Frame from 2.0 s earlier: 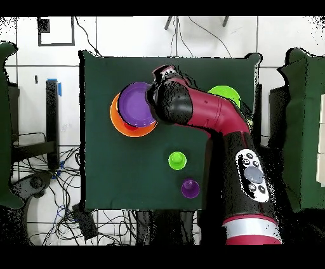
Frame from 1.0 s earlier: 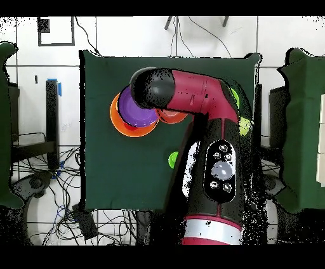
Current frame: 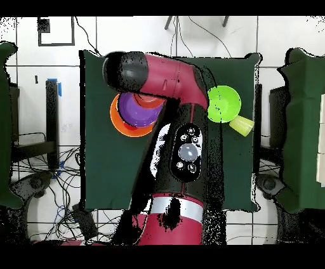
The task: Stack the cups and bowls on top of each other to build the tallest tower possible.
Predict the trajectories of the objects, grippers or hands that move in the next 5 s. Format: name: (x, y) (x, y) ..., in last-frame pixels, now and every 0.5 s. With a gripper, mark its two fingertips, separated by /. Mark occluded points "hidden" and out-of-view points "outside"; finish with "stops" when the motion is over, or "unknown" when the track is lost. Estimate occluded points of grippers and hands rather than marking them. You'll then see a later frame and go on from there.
small red bowl: (149, 92) (137, 93) (134, 98) (137, 98) (139, 97) (138, 97) (135, 97) (136, 99) (140, 100) stops
gripper: (145, 75)/(145, 75) (134, 78)/(134, 78) (131, 84)/(131, 84) (135, 84)/(135, 84) (137, 82)/(137, 82) (136, 81)/(136, 81) (133, 82)/(133, 82) (134, 84)/(134, 84) (138, 86)/(138, 86) (137, 85)/(139, 89) (136, 81)/(140, 91)

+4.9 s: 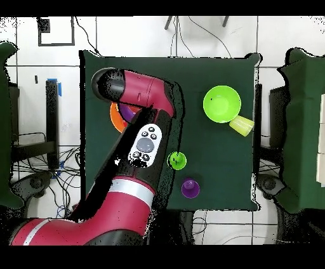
gripper: (136, 81)/(140, 91) (132, 80)/(137, 90) (126, 77)/(131, 88) (141, 68)/(145, 81) (181, 64)/(183, 79) (204, 71)/(207, 85) (208, 71)/(211, 84) (204, 76)/(207, 87) (200, 79)/(204, 88) (194, 71)/(201, 79) (192, 53)/(203, 60)

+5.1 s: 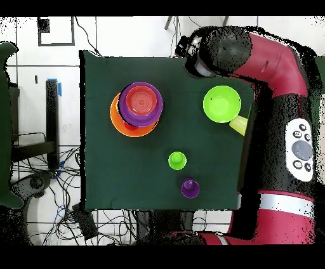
gripper: (194, 50)/(205, 57) (210, 51)/(221, 55) (217, 60)/(229, 63) (207, 67)/(217, 70) (198, 72)/(209, 74) (198, 69)/(209, 71) (197, 69)/(208, 71) (196, 73)/(206, 75) (194, 78)/(204, 80) (195, 80)/(205, 81) (197, 81)/(207, 83)

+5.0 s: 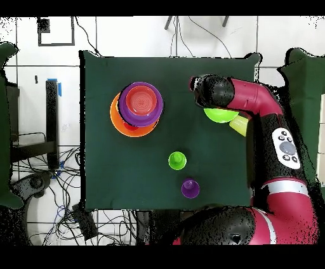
green bowl: (222, 104) (222, 104) (222, 104) (222, 104) (222, 104) (222, 104) (226, 104) (232, 106) (230, 107) (226, 101) hidden
yellow cup: (242, 125) (242, 125) (242, 125) (242, 125) (242, 125) (242, 125) (241, 128) (240, 132) (240, 131) (241, 127) (242, 123)
gripper: (198, 81)/(208, 83) (200, 84)/(210, 85) (198, 89)/(208, 91) (197, 96)/(206, 97) (199, 102)/(209, 103) (203, 107)/(212, 109) (210, 105)/(212, 105) (216, 101)/(216, 101) (213, 101)/(213, 101) (209, 93)/(209, 93) (203, 77)/(203, 77)

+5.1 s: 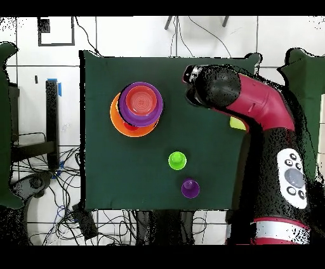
green bowl: hidden (209, 80) (189, 74) (174, 69) (163, 72) (156, 77) (150, 85) (141, 84) (128, 86) (123, 93) (124, 99)
gripper: (201, 75)/(201, 75) (184, 65)/(184, 65) (169, 54)/(169, 54) (157, 50)/(157, 50) (150, 53)/(150, 53) (146, 61)/(146, 61) (145, 71)/(145, 71) (138, 63)/(138, 63) (124, 64)/(124, 64) (117, 71)/(117, 71) (123, 81)/(123, 81)

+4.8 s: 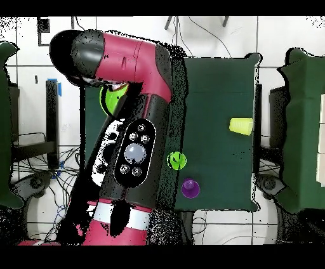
green bowl: (122, 97) (127, 102) (131, 107) (137, 106) (139, 104) (138, 101) (134, 98) (135, 95) (139, 96) (141, 97) (142, 98)
gripper: (120, 77)/(120, 77) (126, 85)/(126, 85) (129, 91)/(129, 91) (135, 96)/(135, 96) (139, 94)/(139, 94) (135, 91)/(135, 91) (132, 82)/(132, 82) (134, 79)/(134, 79) (138, 81)/(138, 81) (140, 82)/(140, 82) (140, 84)/(140, 84)

